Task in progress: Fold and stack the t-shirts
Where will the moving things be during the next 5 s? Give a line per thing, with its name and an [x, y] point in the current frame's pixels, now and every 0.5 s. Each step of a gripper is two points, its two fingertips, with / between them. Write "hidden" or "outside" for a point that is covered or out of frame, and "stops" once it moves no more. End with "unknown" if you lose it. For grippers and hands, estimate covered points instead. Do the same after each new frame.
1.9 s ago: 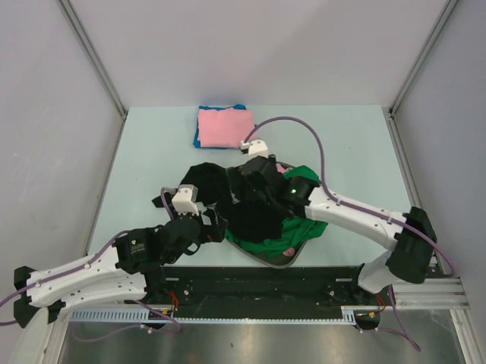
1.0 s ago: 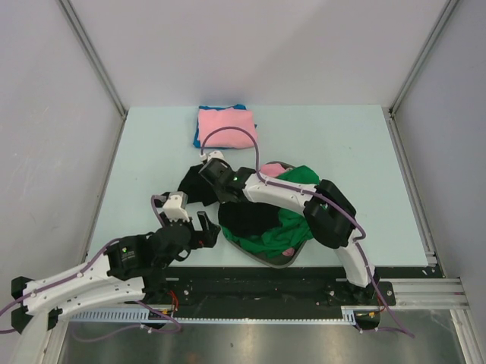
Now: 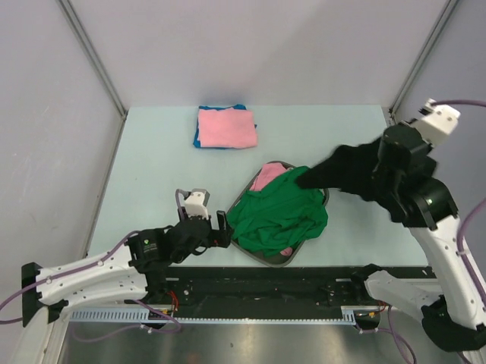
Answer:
black t-shirt: [360, 170] [354, 207] [352, 215] stops
grey laundry basket: [277, 214] [277, 214] [277, 214] [276, 214] [256, 189] [243, 173] [230, 174] [191, 178] [157, 181] stops
green t-shirt: [279, 215] [279, 215] [279, 214] [277, 213] [258, 190] [246, 176] [232, 177] [191, 178] [155, 178] [155, 178] [151, 178]
crumpled pink t-shirt: [270, 178] [270, 178] [270, 178] [270, 178] [261, 159] [256, 147] [244, 148] [210, 150] [179, 152] stops
robot's left gripper: [207, 225]/[233, 227] [245, 225]/[269, 233] [314, 233]/[335, 245] [318, 251]/[338, 261] [285, 218]/[303, 220] [255, 217]/[273, 219] [235, 215]/[253, 218] [226, 219]/[244, 221] [222, 218]/[243, 219] [213, 206]/[236, 202] [218, 184]/[239, 179]
robot's right gripper: [409, 135]/[410, 136] [367, 164]/[392, 176] [379, 166]/[406, 185] [373, 166]/[401, 184] [370, 168]/[398, 185] [310, 169]/[337, 173] [295, 167]/[319, 167] [241, 167]/[263, 161] [229, 161]/[252, 154] [287, 142]/[318, 143] [313, 160]/[346, 163]

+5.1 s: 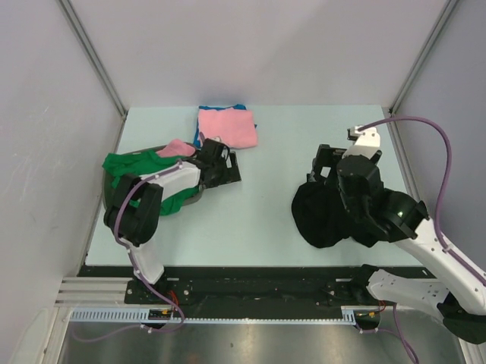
grey laundry basket: [154, 179] [154, 179] [148, 174] [135, 160] [135, 159] [136, 158] [136, 158] [137, 153] [141, 139] [138, 134] [137, 133]
green t-shirt: [150, 178] [150, 178] [144, 175] [131, 161] [133, 159] [134, 156] [135, 155] [138, 150] [142, 133] [136, 131] [134, 130]
crumpled pink t-shirt: [175, 151] [175, 151] [169, 147] [137, 136] [134, 136] [130, 136] [128, 136] [130, 130] [133, 115] [132, 111] [131, 110]
robot's left gripper: [218, 184]/[239, 179] [210, 201]/[232, 196] [198, 199]/[220, 191] [186, 165]/[206, 155] [178, 131]/[198, 123] [156, 183]/[179, 173] [137, 221]/[158, 207] [141, 208]/[159, 194] [151, 180]/[164, 164] [183, 149]/[198, 135] [196, 128]/[211, 118]
robot's right gripper: [315, 160]/[348, 163] [306, 167]/[338, 168] [306, 169]/[338, 171] [302, 174]/[334, 175] [297, 177]/[328, 176] [288, 184]/[319, 183] [284, 191]/[315, 188] [288, 192]/[319, 190] [285, 193]/[316, 190] stops

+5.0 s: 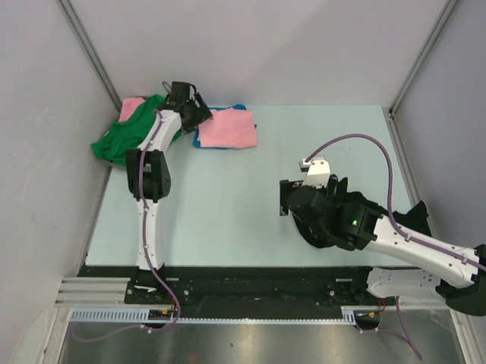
black t-shirt: [352, 215] [352, 215] [352, 215] [352, 215] [352, 214] [293, 189] [285, 197] [284, 210] [284, 218] stops
robot's left gripper: [195, 129]/[211, 118] [180, 136]/[195, 125] [171, 131]/[186, 119] [172, 149]/[187, 137] [196, 180]/[213, 169] [182, 183]/[200, 174] [185, 190]/[203, 181] [196, 198]/[215, 191] [229, 193]/[243, 190] [237, 189]/[251, 185] [240, 185]/[254, 182]
robot's right gripper: [284, 195]/[315, 192] [285, 196]/[316, 193] [291, 204]/[318, 202] [283, 210]/[308, 206] [295, 201]/[295, 201] [259, 143]/[259, 143] [364, 165]/[364, 165] [339, 172]/[372, 178] [312, 173]/[341, 174] [339, 173]/[362, 182] [334, 176]/[352, 184]

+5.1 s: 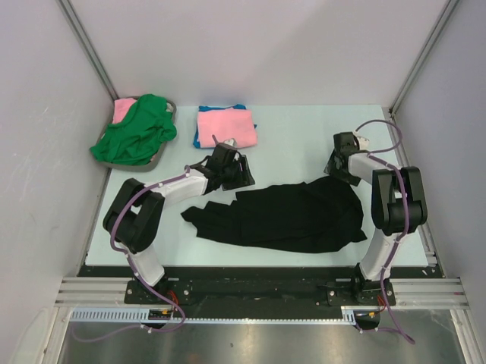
black t-shirt: [284, 217] [284, 216] [290, 204] [295, 192] [291, 198] [283, 210] [276, 221] [277, 230] [279, 250] stops
robot's left gripper: [240, 185]/[254, 182] [241, 185]/[255, 182] [237, 190]/[251, 187] [228, 172]/[243, 169] [229, 184]/[243, 181] [227, 193]/[238, 192] [228, 191]/[238, 189] [223, 189]/[234, 187] [218, 188]/[229, 186] [223, 199]/[237, 197] [229, 229]/[243, 228]
robot's right gripper: [333, 174]/[352, 182] [335, 172]/[341, 175] [336, 171]/[336, 171] [365, 107]/[365, 107] [382, 131]/[382, 131] [331, 198]/[331, 198] [312, 229]/[312, 229] [248, 299]/[248, 299] [250, 362]/[251, 332] [249, 200]/[277, 187] [267, 194]/[295, 186]

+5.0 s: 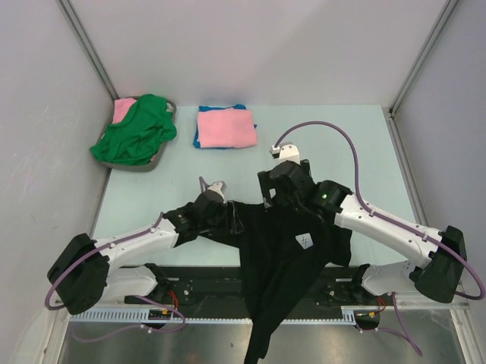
black t-shirt: [279, 252] [279, 252] [279, 252] [279, 252] [278, 253] [270, 254] [270, 254] [270, 253] [278, 229] [275, 211] [270, 204]
robot's left gripper: [229, 229]/[243, 227] [237, 230]/[247, 229] [239, 228]/[249, 228] [243, 227]/[243, 227] [231, 213]/[231, 213] [207, 242]/[207, 242] [205, 246]/[205, 246] [204, 244]/[204, 244] [207, 207]/[207, 207] [186, 164]/[186, 164] [168, 165]/[168, 165]
robot's right gripper: [267, 192]/[295, 184] [272, 196]/[299, 188] [275, 199]/[303, 192] [276, 199]/[303, 192] [269, 200]/[295, 192] [235, 199]/[256, 189] [206, 218]/[223, 205] [226, 206]/[226, 206] [337, 137]/[337, 137] [345, 135]/[345, 135] [338, 140]/[362, 147]

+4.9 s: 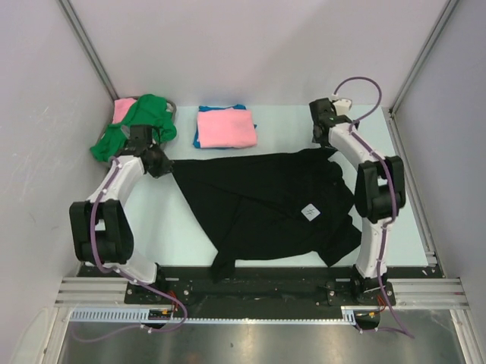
black t-shirt: [273, 205] [263, 204] stops
robot's left gripper: [171, 170]/[171, 170] [156, 164]/[156, 164] [145, 183]/[145, 183] [147, 185]/[147, 185] [150, 186]/[150, 186] [153, 184]/[153, 184] stops
robot's right gripper: [328, 141]/[351, 146] [345, 142]/[368, 151] [327, 158]/[350, 165] [301, 138]/[325, 143] [286, 135]/[305, 137] [292, 142]/[292, 142] [294, 134]/[294, 134] [287, 131]/[300, 134] [286, 151]/[297, 153] [292, 152]/[292, 152] [292, 136]/[294, 136]

